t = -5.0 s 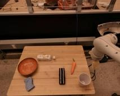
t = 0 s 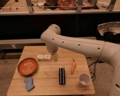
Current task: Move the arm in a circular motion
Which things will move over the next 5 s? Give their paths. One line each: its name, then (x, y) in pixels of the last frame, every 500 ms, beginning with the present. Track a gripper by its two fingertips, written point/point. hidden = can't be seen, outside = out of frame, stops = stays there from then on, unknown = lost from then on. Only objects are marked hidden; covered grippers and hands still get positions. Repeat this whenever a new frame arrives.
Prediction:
robot's right gripper: (56, 62)/(49, 50) (59, 61)/(53, 50) (58, 60)/(52, 49) (58, 59)/(53, 48) (58, 59)/(53, 48) (58, 60)/(53, 48) (58, 60)/(53, 49) (58, 61)/(54, 49) (60, 59)/(56, 47) (69, 58)/(65, 46) (79, 62)/(77, 49)

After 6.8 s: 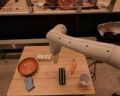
robot's right gripper: (55, 63)/(51, 50) (61, 54)/(57, 43) (74, 54)/(71, 43) (84, 63)/(83, 51) (82, 71)/(81, 56) (68, 75)/(68, 59) (55, 73)/(53, 58) (54, 63)/(51, 50) (64, 56)/(62, 44) (71, 61)/(72, 49) (66, 69)/(68, 55)

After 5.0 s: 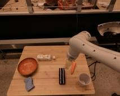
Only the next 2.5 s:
robot's right gripper: (66, 69)/(68, 55) (51, 77)/(55, 62) (49, 70)/(51, 57) (58, 59)/(58, 48) (71, 58)/(71, 47) (84, 67)/(86, 56)

